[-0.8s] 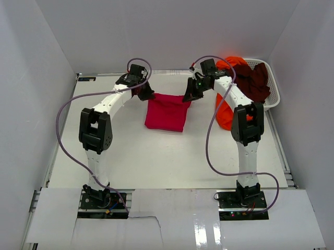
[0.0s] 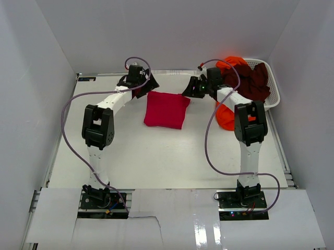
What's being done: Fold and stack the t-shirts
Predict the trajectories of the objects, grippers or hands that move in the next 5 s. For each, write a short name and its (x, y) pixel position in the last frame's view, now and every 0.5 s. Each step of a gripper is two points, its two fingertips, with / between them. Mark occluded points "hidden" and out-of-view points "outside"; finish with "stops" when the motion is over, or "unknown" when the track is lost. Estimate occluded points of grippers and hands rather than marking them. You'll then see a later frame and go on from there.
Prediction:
robot's left gripper: (146, 93)/(159, 86) (143, 87)/(155, 83) (145, 92)/(153, 87) (151, 96)/(158, 92) (150, 95)/(162, 94) (130, 96)/(143, 92) (144, 84)/(154, 82) (155, 90)/(157, 89) (157, 92)/(158, 91) (150, 92)/(151, 92) (139, 85)/(152, 83)
robot's right gripper: (182, 94)/(188, 95) (177, 90)/(183, 91) (173, 93)/(173, 93) (172, 99)/(172, 99) (172, 98)/(172, 98) (173, 99)/(173, 99) stops

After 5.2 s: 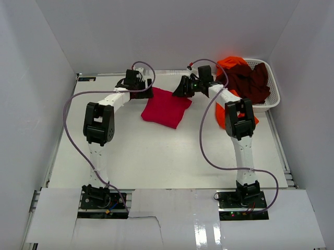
folded red t-shirt: (165, 107) (166, 108) (160, 105) (125, 97) (108, 93) (105, 93) (101, 92) (99, 93) (95, 89) stops
robot's left gripper: (141, 96)/(153, 95) (150, 100)/(157, 101) (147, 98)/(147, 98) (115, 93)/(115, 93) (87, 90)/(87, 90) (85, 74)/(93, 73) (104, 86)/(109, 85) (105, 96)/(110, 95) (99, 94)/(104, 93) (93, 94)/(102, 91) (86, 101)/(103, 95)
robot's right gripper: (173, 94)/(177, 95) (179, 85)/(184, 84) (181, 94)/(185, 94) (180, 97)/(185, 97) (173, 108)/(177, 108) (172, 116)/(176, 115) (172, 114)/(176, 113) (173, 115)/(177, 115) (174, 117)/(178, 116) (175, 118)/(179, 117) (183, 122)/(189, 120)

